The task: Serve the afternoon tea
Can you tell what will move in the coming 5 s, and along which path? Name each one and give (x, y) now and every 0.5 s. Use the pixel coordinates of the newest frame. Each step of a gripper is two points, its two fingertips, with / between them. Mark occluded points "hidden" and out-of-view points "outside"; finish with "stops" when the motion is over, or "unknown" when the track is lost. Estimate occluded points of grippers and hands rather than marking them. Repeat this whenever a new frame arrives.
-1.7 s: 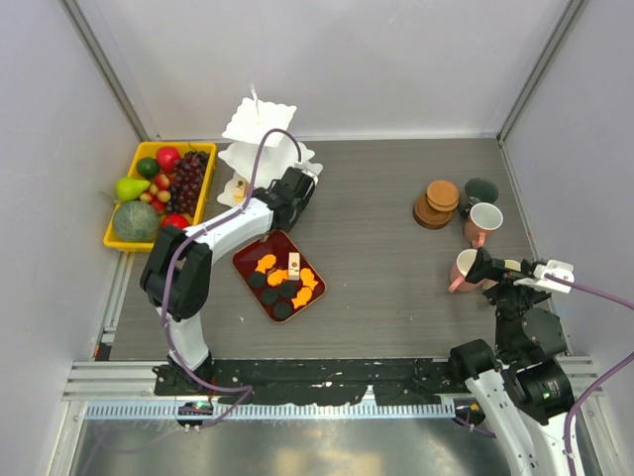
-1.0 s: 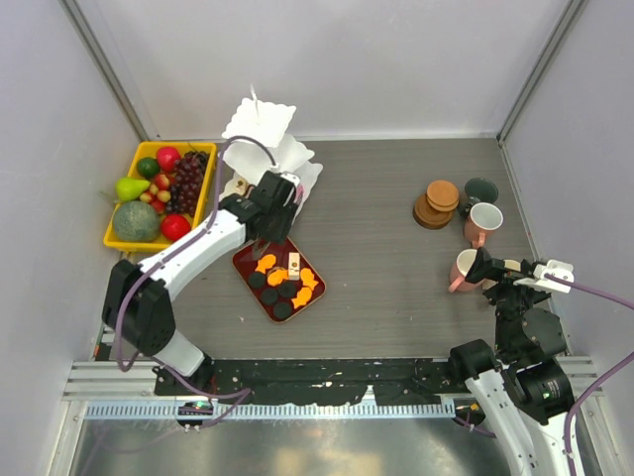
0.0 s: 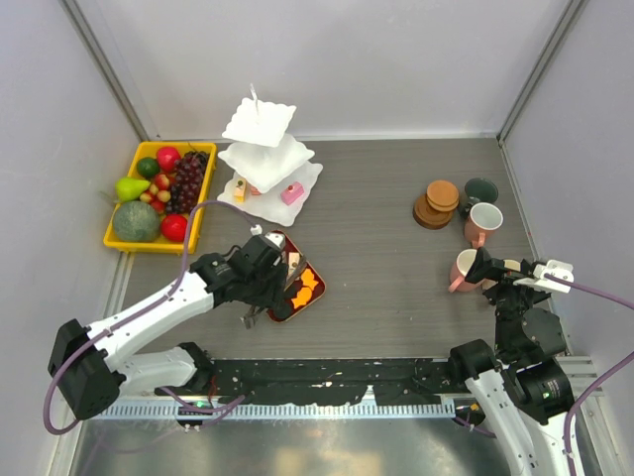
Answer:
metal tongs: (273, 290) (273, 292) (267, 279) (248, 237) (255, 220) (263, 220) (260, 226) (249, 250) (246, 272) (247, 283) (246, 282)
cream cake slice: (294, 266) (294, 266) (289, 252) hidden hidden hidden hidden (271, 203) stops
robot's left gripper: (263, 299)/(281, 303) (267, 301)/(278, 303) (259, 286)/(270, 288) (244, 251)/(254, 252) (251, 231)/(261, 232) (257, 233)/(267, 233) (253, 230)/(269, 229) (240, 261)/(257, 260) (234, 282)/(254, 284) (236, 293)/(255, 295) (237, 292)/(251, 293)

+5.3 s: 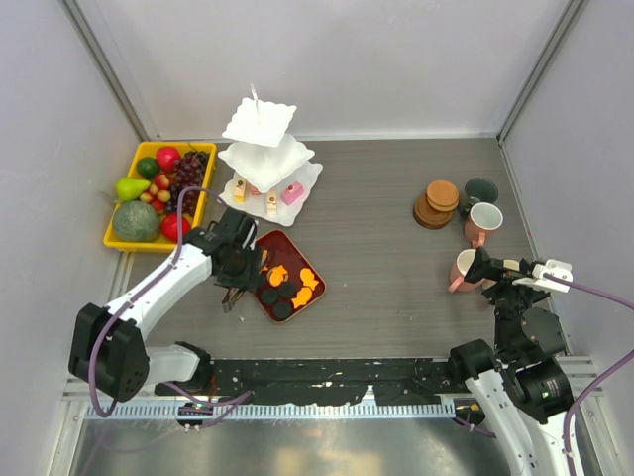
metal tongs: (246, 281) (244, 283) (244, 277) (235, 254) (228, 207) (230, 182) (235, 172) (238, 169) (228, 186) (221, 210) (239, 262)
orange fish-shaped cookie: (263, 261) (262, 259) (263, 257) (255, 226) (244, 173) (246, 155) hidden hidden hidden (255, 146) (255, 146)
robot's left gripper: (235, 287)/(254, 289) (232, 293)/(249, 295) (238, 293)/(249, 294) (236, 267)/(246, 268) (224, 219)/(233, 217) (233, 190)/(240, 186) (240, 172)/(246, 167) (241, 176)/(251, 169) (227, 183)/(241, 175) (217, 226)/(232, 221) (238, 281)/(255, 283)

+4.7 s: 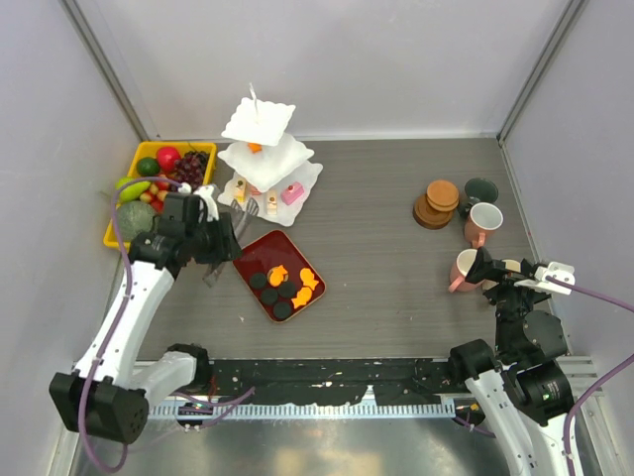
metal tongs: (230, 243) (247, 279) (256, 298) (256, 298) (259, 283) (259, 283) (258, 285) (240, 264) (226, 221) (225, 183) (227, 178)
orange fish-shaped cookie: (277, 276) (277, 276) (276, 274) (276, 268) (279, 257) (278, 257) (279, 258) (261, 235) (242, 187) (236, 154) (237, 155)
robot's left gripper: (224, 254)/(241, 252) (238, 298)/(256, 301) (243, 305)/(261, 309) (245, 307)/(257, 311) (247, 288)/(263, 292) (243, 290)/(262, 295) (247, 293)/(260, 296) (236, 281)/(248, 283) (212, 223)/(225, 222) (218, 198)/(230, 196) (222, 193)/(233, 192)

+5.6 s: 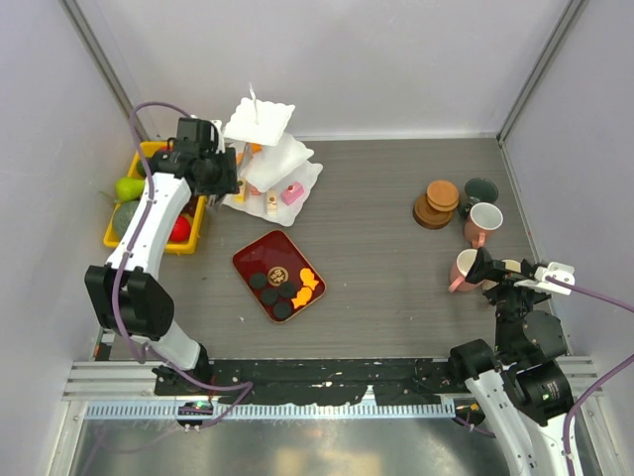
metal tongs: (229, 177) (242, 222) (262, 274) (273, 295) (278, 296) (279, 295) (269, 274) (274, 227) (281, 178) (283, 174) (273, 197)
orange fish-shaped cookie: (308, 279) (308, 279) (308, 279) (308, 279) (308, 279) (308, 275) (298, 248) hidden hidden hidden hidden
robot's left gripper: (219, 191)/(237, 190) (232, 234)/(251, 235) (257, 295)/(275, 300) (267, 303)/(282, 306) (268, 307)/(283, 309) (276, 310)/(286, 312) (265, 285)/(275, 287) (251, 198)/(261, 203) (254, 176)/(261, 183) (254, 173)/(265, 184) (255, 174)/(271, 187)

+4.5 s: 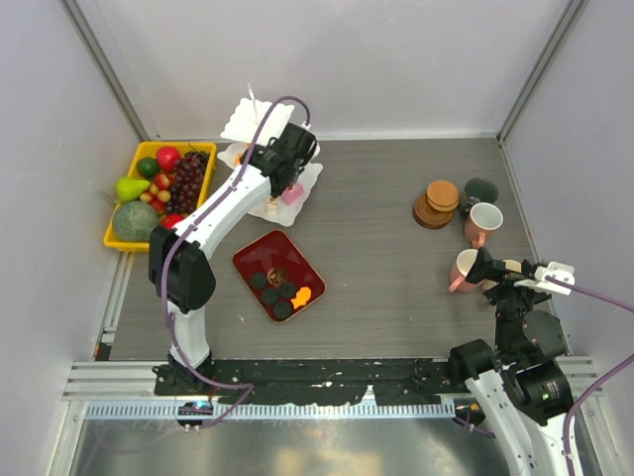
metal tongs: (283, 174) (272, 199) (261, 225) (260, 253) (265, 282) (271, 309) (269, 310) (265, 300) (263, 290) (262, 290) (259, 278)
orange fish-shaped cookie: (301, 297) (301, 297) (301, 297) (301, 297) (301, 297) (301, 297) (297, 294) (290, 281) (287, 271) (286, 273) (284, 258)
dark red tray: (279, 276) (279, 276) (279, 276) (279, 276) (279, 276) (279, 276) (279, 276) (276, 270) (272, 265) stops
black round cookie: (282, 310) (282, 310) (282, 310) (282, 310) (282, 310) (282, 310) (282, 310) (280, 303) (278, 297) stops
robot's left gripper: (254, 173)/(266, 185) (255, 174)/(271, 186) (251, 213)/(266, 220) (255, 288)/(269, 296) (259, 314)/(273, 321) (259, 317)/(273, 324) (260, 318)/(274, 325) (254, 305)/(265, 311) (252, 293)/(267, 300) (251, 299)/(265, 305) (251, 290)/(262, 296)

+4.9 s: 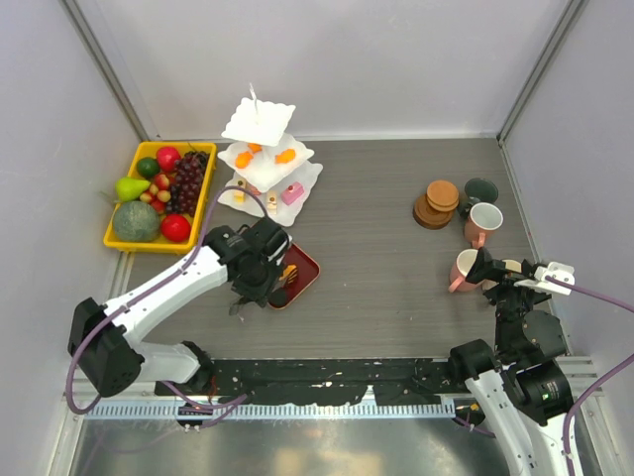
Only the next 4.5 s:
metal tongs: (263, 291) (244, 228) (246, 209) (247, 191) (241, 207) (239, 270) (244, 282) (246, 281) (247, 278) (249, 276)
orange fish-shaped cookie: (287, 274) (268, 198) (268, 184) (268, 170) stops
robot's left gripper: (252, 297)/(264, 303) (230, 230)/(243, 234) (234, 204)/(246, 209) (232, 197)/(250, 204) (225, 216)/(244, 222) (225, 279)/(244, 284) (231, 290)/(249, 295) (230, 289)/(247, 295) (236, 293)/(250, 300) (237, 282)/(250, 287)

